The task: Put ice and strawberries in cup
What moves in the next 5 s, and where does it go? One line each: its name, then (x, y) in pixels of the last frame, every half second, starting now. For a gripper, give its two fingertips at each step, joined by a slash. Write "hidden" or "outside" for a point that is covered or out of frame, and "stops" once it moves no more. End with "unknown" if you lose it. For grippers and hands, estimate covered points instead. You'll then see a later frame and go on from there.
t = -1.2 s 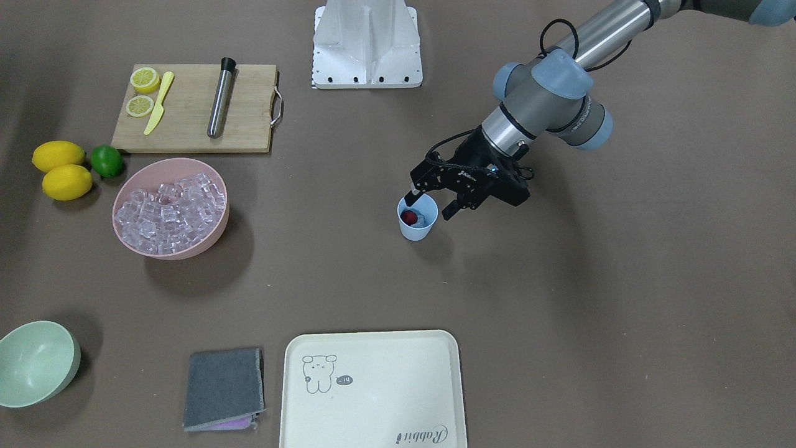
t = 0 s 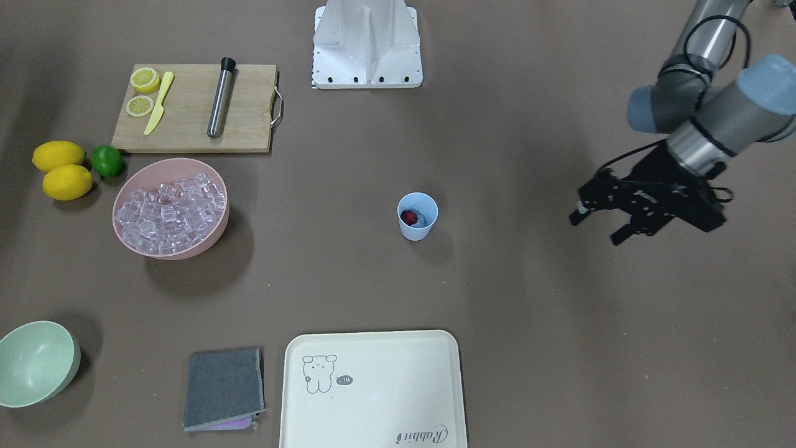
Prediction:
robot's left gripper: (677, 245)/(636, 224) outside/(770, 214) outside outside outside outside outside stops

